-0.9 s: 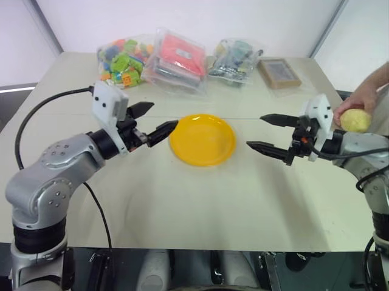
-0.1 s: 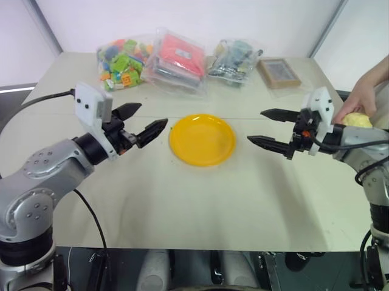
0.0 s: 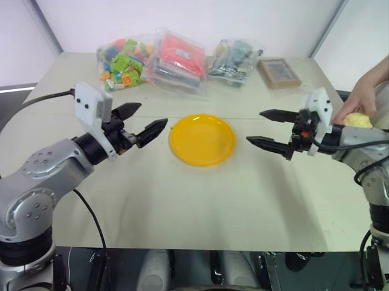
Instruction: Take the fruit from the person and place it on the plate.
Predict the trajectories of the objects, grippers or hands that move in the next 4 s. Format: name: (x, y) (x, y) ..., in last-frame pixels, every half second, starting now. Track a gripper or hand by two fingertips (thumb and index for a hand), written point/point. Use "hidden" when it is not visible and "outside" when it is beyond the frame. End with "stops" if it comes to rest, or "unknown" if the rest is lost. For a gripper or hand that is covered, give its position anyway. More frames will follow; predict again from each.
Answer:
yellow fruit: (357, 125) (304, 91) (251, 57) (231, 44) (234, 43) (231, 40) (215, 99) (205, 133) (205, 140)
left gripper: (142, 104)/(168, 119) (147, 101)/(173, 118) (152, 98)/(179, 116) (155, 90)/(182, 111) (158, 87)/(186, 109) (157, 89)/(185, 111) (141, 85)/(170, 102) (134, 121)/(160, 134) (133, 129)/(158, 144)
right gripper: (259, 113)/(246, 138) (259, 106)/(244, 128) (259, 98)/(243, 117) (255, 78)/(235, 90) (241, 57)/(221, 63) (236, 49)/(219, 53) (221, 104)/(208, 111) (212, 132)/(202, 144) (222, 129)/(208, 143)
human hand: (371, 116)/(335, 122) (310, 82)/(283, 90) (250, 48)/(232, 58) (228, 36)/(212, 46) (230, 37)/(215, 46) (229, 34)/(211, 42) (296, 80)/(270, 79) (344, 122)/(300, 108) (353, 131)/(306, 114)

